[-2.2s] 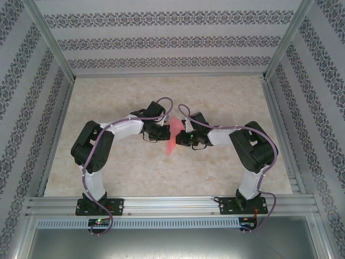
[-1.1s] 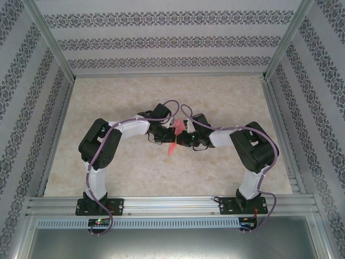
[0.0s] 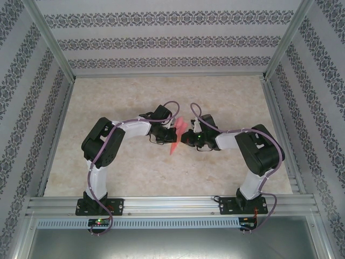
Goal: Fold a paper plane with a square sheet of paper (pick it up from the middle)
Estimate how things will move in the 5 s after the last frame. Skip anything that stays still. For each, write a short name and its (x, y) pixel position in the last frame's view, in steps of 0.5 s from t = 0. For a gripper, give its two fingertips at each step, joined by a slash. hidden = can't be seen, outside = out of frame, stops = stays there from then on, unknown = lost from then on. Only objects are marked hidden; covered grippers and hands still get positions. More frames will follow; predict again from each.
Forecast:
robot's right gripper: (180, 139)/(180, 139) (181, 134)/(181, 134) (181, 132)/(183, 133) (182, 134)/(184, 135) (181, 137)/(183, 138) (179, 136)/(183, 137) (182, 136)/(185, 138) (181, 135)/(184, 137) stops

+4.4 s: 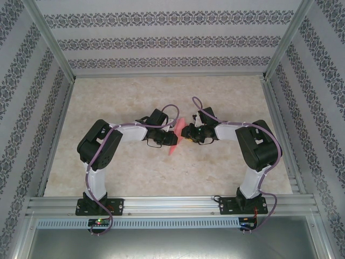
robot's left gripper: (176, 143)/(179, 143) (175, 143)/(178, 144) (174, 143)/(177, 143) (174, 144)/(177, 144) (172, 144)/(175, 144) (170, 150)/(173, 150) (171, 151)/(173, 151) (171, 151)/(173, 151) (171, 150)/(174, 151) (170, 153)/(174, 154) (170, 156)/(173, 156)
robot's right gripper: (181, 135)/(185, 137) (180, 133)/(183, 135) (179, 134)/(183, 136) (178, 134)/(179, 134) stops

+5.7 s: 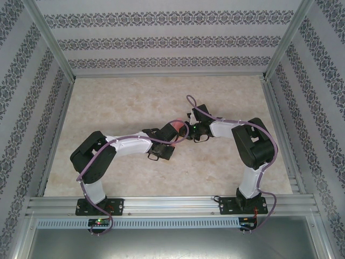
robot's left gripper: (168, 155)/(168, 155) (168, 154)/(168, 154) (168, 154)/(168, 154) (167, 154)/(168, 155) (167, 154)/(171, 156) (174, 144)/(177, 146) (173, 146)/(175, 146) (174, 147)/(176, 147) stops
robot's right gripper: (178, 134)/(178, 134) (177, 132)/(177, 132) (176, 132)/(176, 132) (177, 134)/(177, 134) (178, 134)/(178, 134) (178, 134)/(178, 134) (178, 134)/(178, 134) (178, 134)/(178, 134) (177, 134)/(177, 134) (177, 134)/(179, 134) (182, 130)/(184, 131)

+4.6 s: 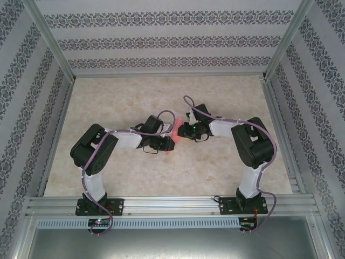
robot's left gripper: (174, 148)/(176, 148) (174, 149)/(176, 149) (174, 149)/(176, 149) (173, 149)/(176, 149) (170, 151)/(173, 151) (169, 152)/(172, 153) (171, 151)/(172, 152) (169, 151)/(170, 152) (168, 151)/(170, 152) (174, 157)/(177, 159) (174, 149)/(176, 150)
robot's right gripper: (177, 133)/(181, 134) (178, 130)/(179, 131) (171, 134)/(171, 135) stops

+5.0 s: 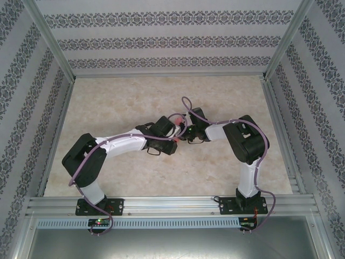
robot's right gripper: (172, 134)/(172, 134) (171, 134)/(172, 134) (172, 134)/(172, 134) (172, 134)/(172, 134) (172, 134)/(172, 134) (172, 134)/(172, 134) (172, 134)/(172, 134) (172, 134)/(172, 134) (172, 134)/(172, 134) (181, 129)/(181, 129) (174, 127)/(174, 127)

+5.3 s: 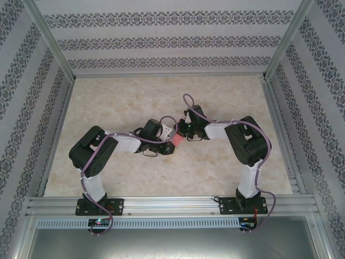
robot's left gripper: (175, 151)/(176, 152) (175, 151)/(176, 152) (175, 151)/(176, 152) (175, 152)/(176, 153) (175, 150)/(178, 151) (171, 143)/(177, 145) (168, 147)/(174, 150) (167, 146)/(173, 148) (168, 146)/(173, 148) (169, 146)/(170, 146) (166, 146)/(167, 147)
robot's right gripper: (173, 130)/(173, 130) (175, 128)/(175, 128) (180, 120)/(181, 120) (184, 116)/(184, 116) (191, 112)/(193, 113) (190, 125)/(195, 127) (188, 131)/(193, 134) (180, 135)/(185, 138) (180, 136)/(185, 139) (178, 136)/(183, 140) (172, 139)/(178, 143)

